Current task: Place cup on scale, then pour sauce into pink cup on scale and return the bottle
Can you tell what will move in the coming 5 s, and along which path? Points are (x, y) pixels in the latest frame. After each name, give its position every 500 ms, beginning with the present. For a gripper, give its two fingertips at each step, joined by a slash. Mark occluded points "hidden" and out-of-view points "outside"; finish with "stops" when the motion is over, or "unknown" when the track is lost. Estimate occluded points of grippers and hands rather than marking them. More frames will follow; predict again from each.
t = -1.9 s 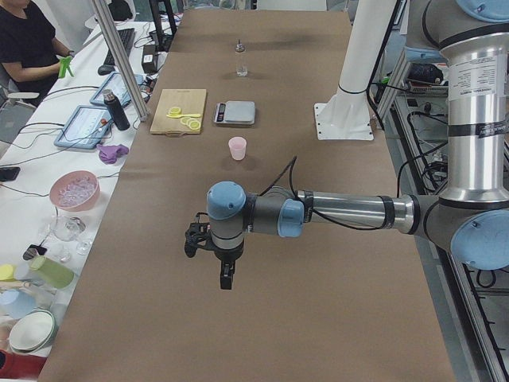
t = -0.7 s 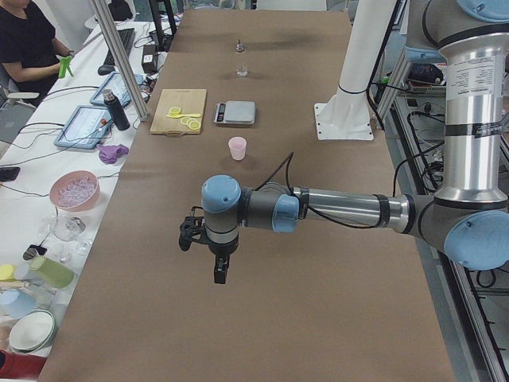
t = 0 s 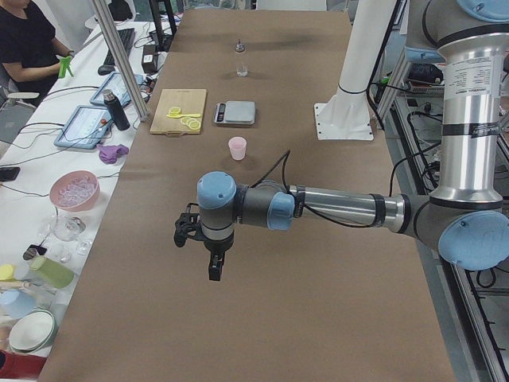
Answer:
robot's left gripper: (217, 277)/(222, 249) (215, 275)/(221, 247) (211, 263)/(218, 237) (206, 244)/(213, 219) (211, 196)/(211, 173) (223, 166)/(219, 146) (232, 154)/(228, 137) (240, 153)/(236, 137) (242, 156)/(238, 142) (240, 159)/(237, 147) (240, 153)/(239, 152)

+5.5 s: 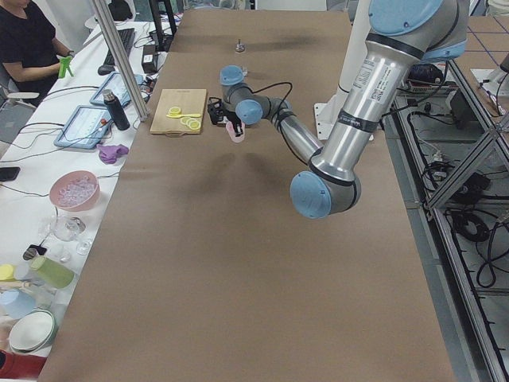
pink plastic cup: (235, 131) (234, 117) (233, 104) (234, 98) (237, 100) (240, 101) (240, 102) (240, 102) (240, 102) hidden hidden
robot's left gripper: (238, 137)/(238, 136) (233, 109)/(233, 109) (236, 99)/(235, 99) (240, 104)/(240, 103) (243, 106)/(243, 106) (244, 106)/(242, 101) (245, 106)/(241, 93) (243, 114)/(238, 100) (239, 121)/(236, 107) (237, 137)/(237, 123) (233, 156)/(235, 142)
robot's right gripper: (253, 8)/(254, 3) (253, 8)/(254, 3) (254, 8)/(254, 3) (254, 8)/(254, 3) (254, 8)/(255, 4) (253, 7)/(254, 3) outside outside outside (257, 7)/(252, 3) (259, 21)/(255, 15)

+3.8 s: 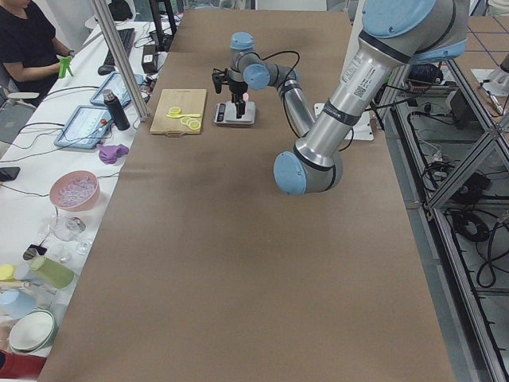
robot's left gripper: (239, 118)/(235, 104) (237, 131)/(237, 117) (235, 150)/(236, 136) (231, 162)/(233, 147) stops
robot's right gripper: outside (256, 3)/outside (258, 17)/(254, 11) (261, 29)/(256, 22) (263, 41)/(258, 33) (259, 48)/(254, 39) (256, 52)/(251, 43) (252, 57)/(248, 47) (249, 62)/(244, 53) (247, 64)/(243, 55) (246, 66)/(241, 57)

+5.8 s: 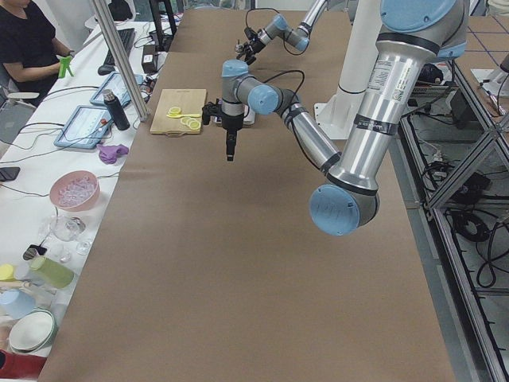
clear glass sauce bottle with metal spout: (241, 60) (238, 54) (235, 47) (238, 50) (242, 56) (241, 62) (236, 69) (233, 65) (231, 61) (232, 63) (233, 65)
robot's left gripper: (230, 161)/(232, 146) (230, 160)/(232, 146) (230, 161)/(232, 147) (225, 166)/(227, 152) (222, 176)/(223, 163) (222, 181)/(223, 168) (222, 183)/(223, 170) (222, 187)/(224, 175) (222, 192)/(225, 179) stops
robot's right gripper: (241, 66)/(237, 57) (235, 61)/(232, 54) (231, 52)/(227, 42) (241, 60)/(236, 48) (244, 62)/(238, 51) (240, 68)/(234, 57) (235, 72)/(229, 62) (231, 69)/(225, 60) stops

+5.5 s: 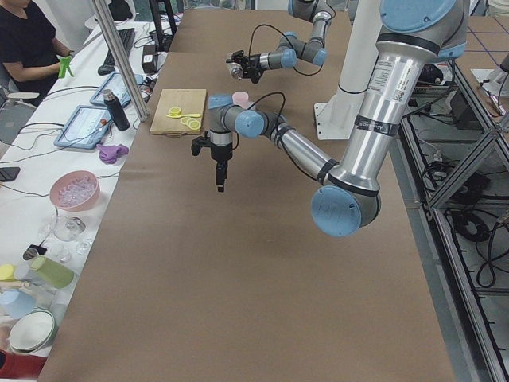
clear glass sauce bottle with metal spout: (235, 67) (233, 58) (232, 48) (231, 39) (228, 40) (228, 41) (228, 41) (229, 42) stops
robot's left gripper: (221, 192)/(224, 179) (220, 189)/(224, 177) (220, 185)/(224, 173) (221, 181)/(224, 168) stops
robot's right gripper: (232, 71)/(227, 61) (232, 63)/(226, 51) (233, 51)/(228, 39) (229, 46)/(225, 36) (226, 47)/(223, 38) (226, 46)/(224, 40) (226, 45)/(224, 39) (227, 47)/(226, 42) (228, 48)/(226, 42) (229, 48)/(227, 41) (232, 46)/(230, 38)

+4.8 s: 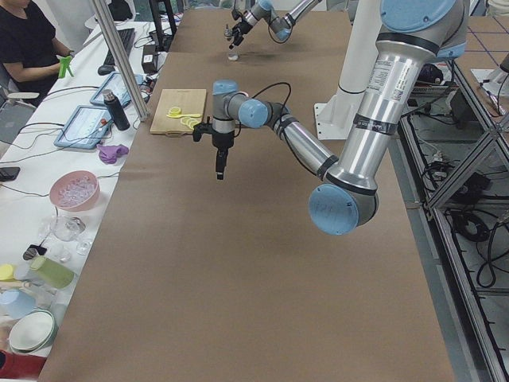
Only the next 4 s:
robot's left gripper: (220, 179)/(224, 167) (220, 180)/(224, 167) (221, 180)/(224, 168) (221, 179)/(224, 167) (214, 178)/(219, 165) (196, 197)/(204, 179) (195, 234)/(203, 210) (209, 280)/(216, 250) (214, 290)/(220, 260)
robot's right gripper: (230, 47)/(228, 39) (238, 44)/(235, 37) (240, 31)/(237, 26) (235, 6)/(234, 4) outside outside outside (246, 0)/outside (252, 2)/outside

